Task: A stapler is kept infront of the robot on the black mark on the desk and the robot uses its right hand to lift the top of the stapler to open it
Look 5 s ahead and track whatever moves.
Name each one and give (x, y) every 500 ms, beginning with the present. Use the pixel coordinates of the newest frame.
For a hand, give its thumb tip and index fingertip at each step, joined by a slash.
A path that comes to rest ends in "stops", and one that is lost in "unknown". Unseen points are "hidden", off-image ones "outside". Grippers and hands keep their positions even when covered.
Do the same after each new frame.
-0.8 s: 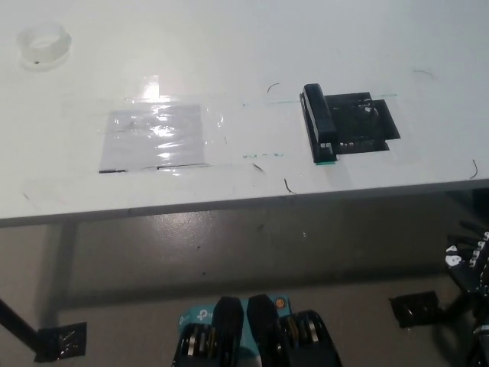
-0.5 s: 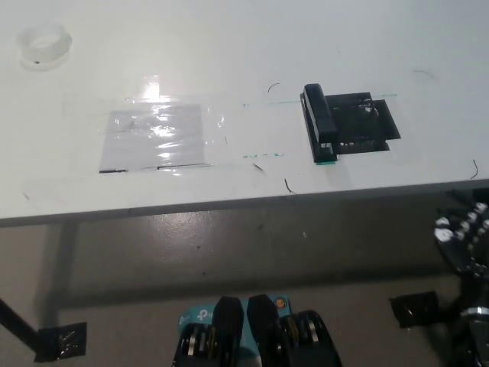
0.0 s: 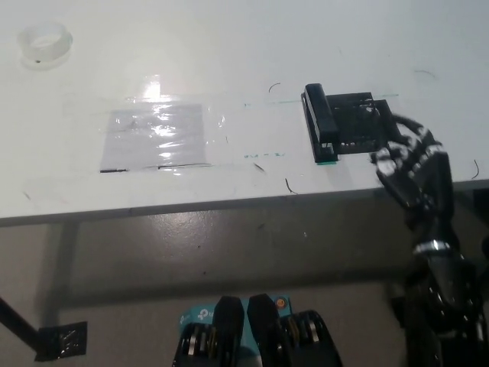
black stapler: (319, 124) (319, 124) (319, 124) (319, 124) (320, 123) (319, 121) (317, 119) (317, 109) (317, 94) (316, 93) (319, 107)
right black robot hand: (373, 157)/(392, 117) (335, 166)/(374, 133) (342, 152)/(373, 139) (345, 141)/(371, 145) (335, 139)/(363, 150) (331, 129)/(355, 145) (325, 102)/(345, 110) (316, 68)/(337, 72) (312, 23)/(333, 28) (316, 28)/(336, 31) (325, 80)/(348, 87)

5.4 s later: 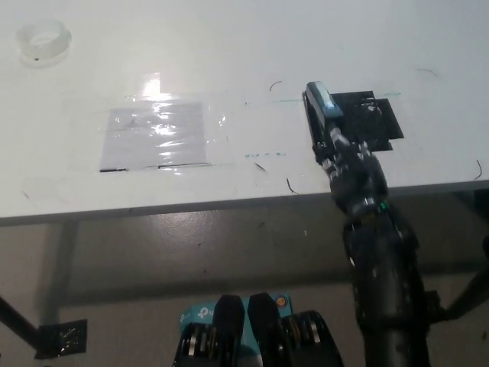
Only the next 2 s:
right black robot hand: (332, 128)/(360, 140) (358, 153)/(385, 149) (410, 180)/(427, 170) (461, 247)/(470, 233) (462, 277)/(476, 261)

